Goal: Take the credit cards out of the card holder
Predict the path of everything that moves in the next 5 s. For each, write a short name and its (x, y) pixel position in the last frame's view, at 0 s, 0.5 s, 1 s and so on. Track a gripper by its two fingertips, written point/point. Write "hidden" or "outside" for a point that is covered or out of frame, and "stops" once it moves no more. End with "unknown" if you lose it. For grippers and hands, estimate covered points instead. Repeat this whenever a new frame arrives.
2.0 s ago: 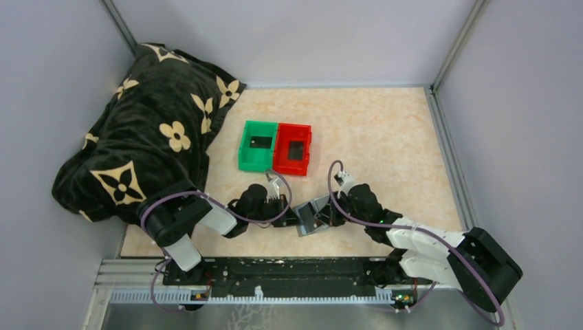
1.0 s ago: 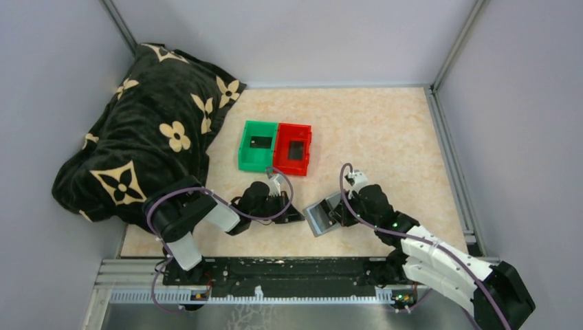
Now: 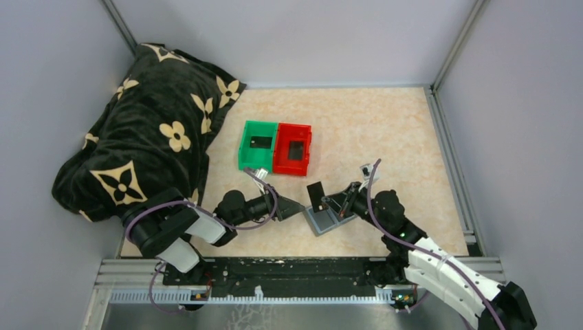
black credit card: (316, 196) (311, 185) (297, 144) (291, 149) hidden (285, 154) stops
robot's left gripper: (300, 205)/(304, 207) (295, 212)/(297, 212) (287, 204)/(288, 205) (273, 198)/(276, 199) (271, 200)/(274, 201) (272, 202)/(275, 203) (277, 206)/(282, 208) (295, 208)/(296, 208) (300, 216)/(302, 216) (309, 227)/(311, 227) (306, 220)/(308, 221)
robot's right gripper: (323, 197)/(323, 197) (317, 185)/(317, 185) (301, 140)/(301, 140) (287, 145)/(287, 145) (284, 146)/(284, 146) (283, 143)/(286, 144) (305, 137)/(305, 137) (332, 180)/(338, 180) (347, 195)/(353, 197) (349, 203)/(352, 204) (347, 213)/(348, 214)

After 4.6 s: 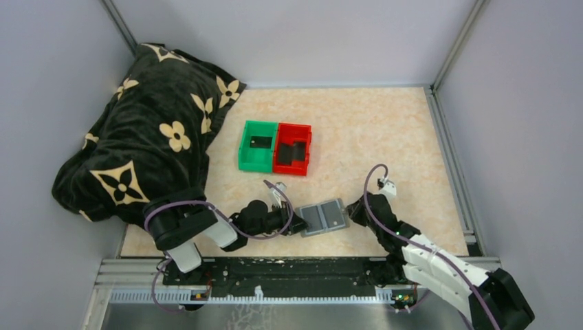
robot's left gripper: (309, 224)/(311, 224) (303, 219)/(305, 219) (298, 219)/(303, 220) (298, 221)/(304, 222) (301, 219)/(307, 220) (302, 220)/(307, 221) (302, 221)/(308, 222) (307, 220)/(312, 221) (310, 216)/(316, 217) (304, 216)/(310, 217) (304, 218)/(310, 219)
robot's right gripper: (348, 207)/(349, 208) (346, 208)/(348, 209) (329, 215)/(330, 215) (325, 213)/(325, 213) stops

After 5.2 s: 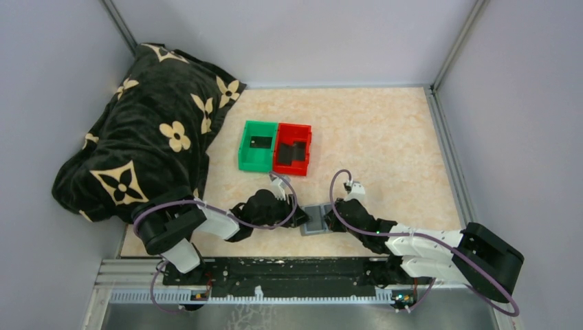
robot's left gripper: (306, 217)/(312, 218) (308, 216)/(314, 216) (310, 215)/(315, 215) (310, 215)/(316, 215) (314, 211)/(319, 211) (322, 213)/(326, 214) (311, 215)/(316, 215) (302, 214)/(310, 213) stops

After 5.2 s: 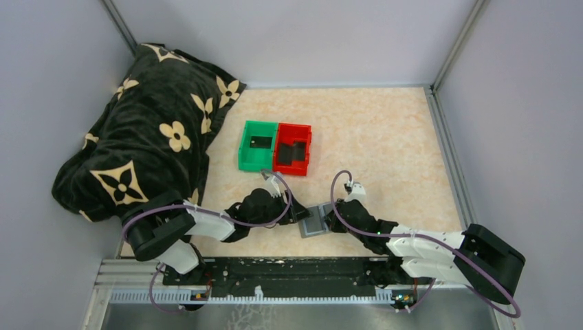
robot's left gripper: (304, 214)/(312, 213) (304, 216)/(312, 215) (304, 217)/(313, 216) (309, 214)/(317, 212) (310, 213)/(317, 210) (311, 212)/(318, 210) (312, 210)/(320, 208) (313, 209)/(320, 207) (326, 212)/(332, 211) (321, 212)/(327, 211) (303, 211)/(311, 210)

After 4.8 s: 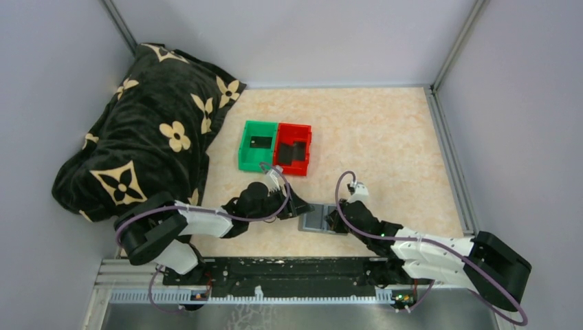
robot's left gripper: (306, 209)/(313, 208) (303, 215)/(311, 214) (306, 216)/(314, 214) (306, 216)/(315, 215) (309, 216)/(318, 215) (313, 215)/(321, 214) (314, 213)/(322, 212) (316, 211)/(324, 210) (328, 210)/(334, 210) (325, 214)/(332, 213) (306, 212)/(317, 212)

